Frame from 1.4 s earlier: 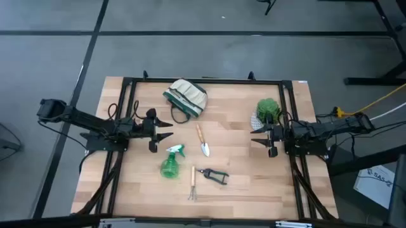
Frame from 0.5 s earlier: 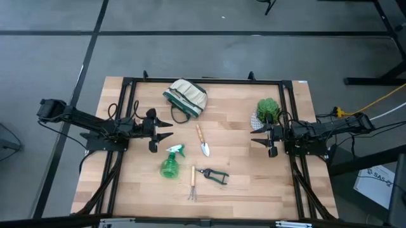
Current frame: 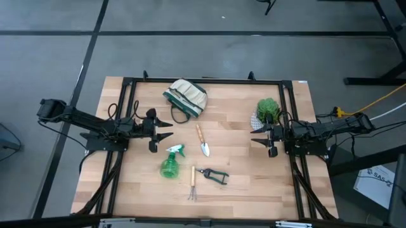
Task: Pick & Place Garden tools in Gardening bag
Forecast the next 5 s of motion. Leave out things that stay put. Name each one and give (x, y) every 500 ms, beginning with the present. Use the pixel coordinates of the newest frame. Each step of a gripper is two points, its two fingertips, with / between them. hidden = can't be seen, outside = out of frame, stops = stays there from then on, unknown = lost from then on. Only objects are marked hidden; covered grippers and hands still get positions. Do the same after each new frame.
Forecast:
green and cream gardening bag: (186, 98) (186, 98) (186, 98) (186, 98) (186, 98) (186, 98) (186, 97) (186, 95) (187, 93) (192, 101) (191, 118)
robot's right gripper: (251, 139)/(251, 133) (253, 141)/(252, 135) (240, 142)/(239, 135) (213, 134)/(214, 128) (195, 121)/(197, 115) (190, 118)/(192, 108) (189, 115)/(192, 106) (197, 106)/(200, 97) (199, 98)/(199, 98) (204, 107)/(204, 107) (207, 112)/(207, 112)

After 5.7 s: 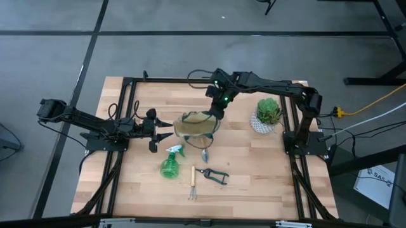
green and cream gardening bag: (196, 125) (193, 107) (185, 115) (180, 122) (178, 118) (177, 113) stops
robot's right gripper: (209, 115)/(209, 115) (203, 102)/(203, 102) (195, 109)/(195, 109) (192, 116)/(192, 116) (193, 110)/(193, 109) (191, 92)/(192, 90) (190, 110)/(188, 107) (187, 114)/(186, 107) (185, 112)/(183, 105) (184, 115)/(183, 108) (182, 120)/(181, 113)

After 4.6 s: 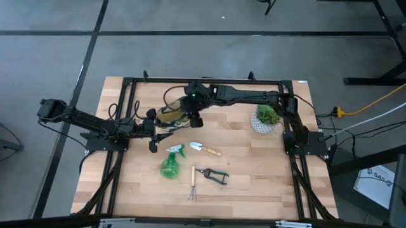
green and cream gardening bag: (177, 113) (178, 113) (179, 113) (188, 110) (199, 112) (207, 117) (206, 119) stops
robot's right gripper: (182, 116)/(181, 109) (183, 121)/(181, 114) (186, 121)/(185, 116) (195, 115)/(195, 114) (210, 110)/(210, 110) (210, 121)/(210, 121) (209, 123)/(209, 123) (209, 124)/(209, 122) (206, 119)/(208, 113) (214, 126)/(215, 119) (233, 142)/(232, 134)

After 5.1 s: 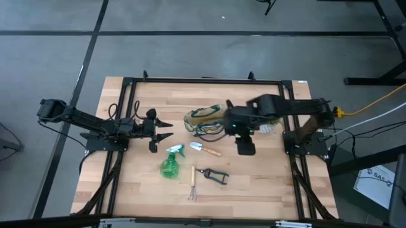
wooden-handled trowel: (204, 149) (204, 149) (204, 149) (204, 149) (204, 149) (204, 149) (204, 149) (204, 149) (206, 149) (207, 150) (213, 155)
robot's right gripper: (236, 143)/(236, 134) (236, 165)/(235, 157) (228, 190)/(226, 181) (221, 187)/(220, 179) (214, 173)/(214, 165) (211, 165)/(212, 157) (211, 160)/(213, 153) (211, 156)/(212, 148) (213, 149)/(213, 142) (213, 153)/(213, 146) (216, 163)/(216, 161)

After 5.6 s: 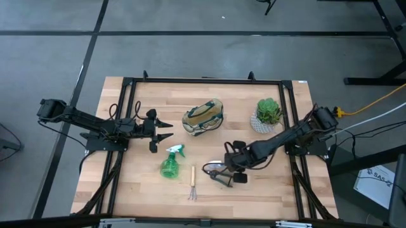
wooden-handled trowel: (223, 165) (223, 163) (221, 162) (219, 161) (218, 160) (218, 161) (219, 161) (219, 161) (217, 158) (210, 146) (207, 139)
robot's right gripper: (233, 166)/(233, 164) (231, 167)/(232, 165) (229, 166)/(229, 163) (227, 163)/(228, 161) (226, 163)/(226, 160) (226, 163)/(226, 161) (226, 165)/(227, 162) (225, 165)/(226, 163) (226, 164)/(226, 161) (215, 150)/(215, 147) (211, 146)/(211, 143)

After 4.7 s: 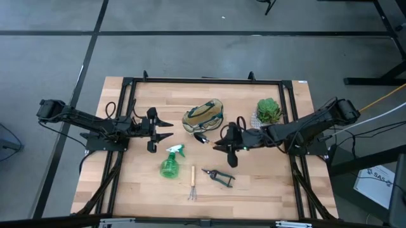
wooden-handled trowel: (207, 141) (207, 138) (205, 124) (204, 117) (207, 114) (209, 109) (212, 106) (211, 109) (207, 114) (204, 116) (203, 116)
robot's right gripper: (214, 147)/(214, 145) (210, 144)/(210, 140) (207, 127)/(208, 124) (208, 120)/(209, 117) (209, 118)/(210, 114) (215, 113)/(216, 110) (222, 105)/(223, 102) (221, 108)/(221, 105) (216, 112)/(216, 108) (209, 104)/(211, 100) (208, 127)/(210, 120)

